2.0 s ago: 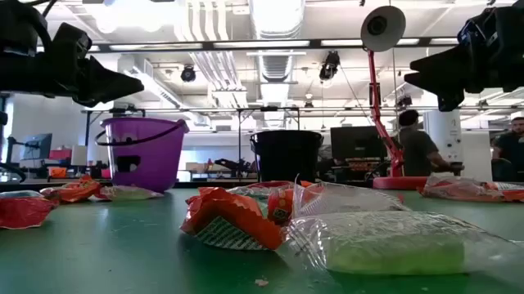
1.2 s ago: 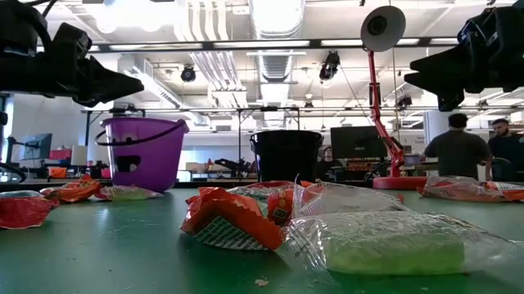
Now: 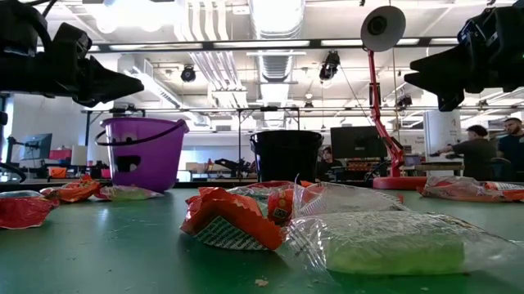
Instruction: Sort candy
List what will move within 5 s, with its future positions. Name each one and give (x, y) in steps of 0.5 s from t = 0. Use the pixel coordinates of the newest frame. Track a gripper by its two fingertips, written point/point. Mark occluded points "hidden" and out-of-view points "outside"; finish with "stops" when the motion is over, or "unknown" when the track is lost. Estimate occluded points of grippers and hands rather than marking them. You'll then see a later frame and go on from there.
robot's left gripper: (143, 86)/(141, 84) (143, 86)/(141, 84) (143, 86)/(141, 84) (143, 87)/(141, 84) (143, 87)/(141, 84) (143, 87)/(141, 84) (143, 84)/(143, 80) (143, 76)/(143, 70) (141, 60)/(140, 52) stops
robot's right gripper: (409, 81)/(404, 90) (409, 81)/(404, 90) (409, 79)/(404, 89) (409, 79)/(404, 88) (409, 78)/(404, 89) (408, 78)/(403, 90) (407, 78)/(403, 90) (407, 78)/(403, 90) (406, 66)/(402, 80) (403, 71)/(401, 83) (401, 62)/(401, 75)

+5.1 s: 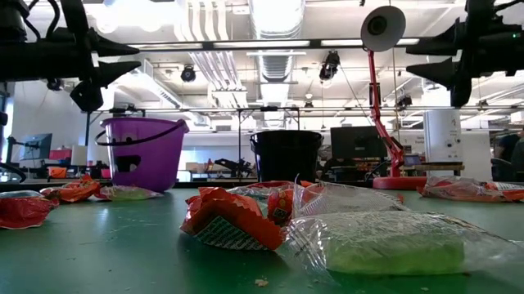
robot's left gripper: (140, 61)/(140, 52) (135, 42)/(132, 31) (133, 38)/(132, 29) (110, 15)/(109, 7) (126, 36)/(125, 28) (120, 10)/(119, 1) stops
robot's right gripper: (400, 65)/(402, 79) (381, 38)/(386, 57) (356, 35)/(365, 53) (352, 62)/(368, 77) (342, 96)/(362, 110) (328, 135)/(351, 149) (320, 165)/(346, 178) (310, 191)/(336, 203) (322, 213)/(337, 218) (331, 191)/(331, 191) (371, 108)/(371, 108)

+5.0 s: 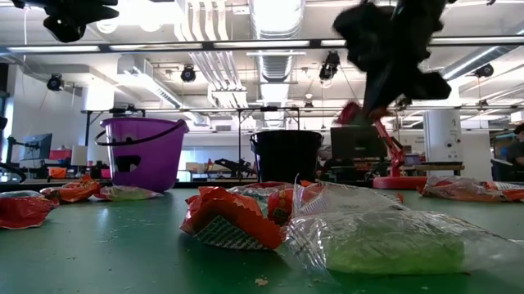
red-wrapped candy: (359, 116) (438, 30) hidden hidden hidden hidden hidden hidden hidden hidden hidden
robot's left gripper: (121, 13)/(119, 4) (121, 13)/(119, 4) (121, 13)/(119, 4) (121, 13)/(119, 4) (121, 12)/(119, 3) (121, 10)/outside (125, 40)/(120, 21) (109, 53)/(103, 33) (74, 85)/(70, 66) (69, 115)/(78, 104) (51, 135)/(65, 129)
robot's right gripper: (371, 108)/(371, 108) (470, 25)/(470, 25) outside outside outside (512, 26)/(517, 47) (400, 48)/(408, 60) (395, 50)/(404, 61) stops

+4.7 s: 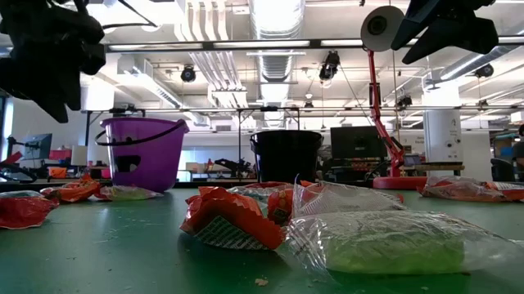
orange candy wrapper: (75, 190) (75, 190) (75, 190) (74, 191) (73, 192) (105, 150) (164, 82) (202, 49) (224, 32) (235, 31) (243, 33)
robot's left gripper: (64, 122)/(75, 112) (56, 144)/(71, 138) (60, 166)/(80, 162) (59, 186)/(79, 186) (71, 197)/(79, 197) (98, 154)/(98, 154) (176, 73)/(176, 73) (204, 50)/(204, 49) (227, 30)/(227, 30) (240, 26)/(240, 26) (244, 35)/(244, 34)
robot's right gripper: (395, 49)/(404, 61) (394, 49)/(403, 61) (386, 6)/(391, 21) outside outside outside outside/(377, 9) outside/(314, 2) outside/(269, 13) (247, 13)/(250, 26) (246, 23)/(249, 35)

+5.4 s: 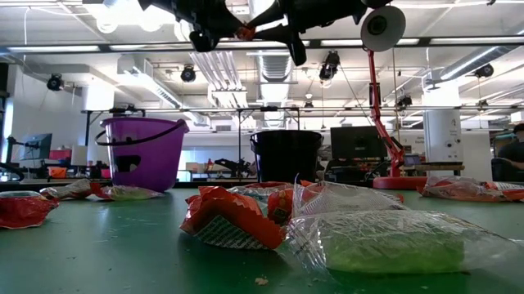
orange candy wrapper: (245, 33) (245, 33) (255, 50) (273, 87) hidden hidden hidden hidden hidden hidden hidden
robot's left gripper: (246, 32)/(246, 32) (246, 33)/(247, 31) (247, 30)/(248, 22) (234, 23)/(235, 14) (224, 25)/(224, 16) (218, 29)/(218, 21) (185, 51)/(184, 42) (152, 79)/(151, 70) (146, 73)/(145, 63) (134, 62)/(130, 48) (135, 56)/(129, 42)
robot's right gripper: (248, 29)/(250, 36) (249, 33)/(249, 33) (255, 45)/(255, 45) (276, 89)/(276, 89) (283, 116)/(286, 119) (281, 111)/(289, 117) (272, 73)/(277, 85) (310, 6)/(314, 23) (348, 11)/(354, 26) (346, 36)/(346, 51) (331, 43)/(319, 62)

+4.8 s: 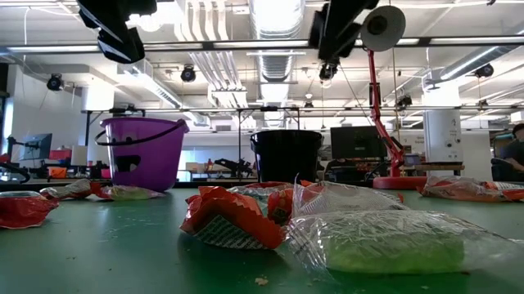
orange candy wrapper: (287, 204) (287, 204) (287, 204) (287, 204) (288, 204) (287, 191) (280, 123) (273, 56) (278, 52) (286, 73) (283, 96)
robot's left gripper: (134, 56)/(129, 42) (137, 55)/(132, 40) (151, 48)/(149, 32) (161, 41)/(160, 25) (164, 44)/(163, 29) (164, 45)/(163, 29) (164, 45)/(163, 29) (165, 47)/(164, 32) (172, 61)/(173, 52) (167, 69)/(172, 68) (161, 78)/(168, 80)
robot's right gripper: (329, 38)/(322, 57) (331, 67)/(315, 82) (312, 115)/(295, 127) (316, 173)/(298, 180) (314, 195)/(297, 200) (310, 203)/(310, 204) (315, 141)/(315, 142) (280, 58)/(280, 58) (283, 56)/(283, 56) (290, 75)/(290, 75) (286, 96)/(286, 96)

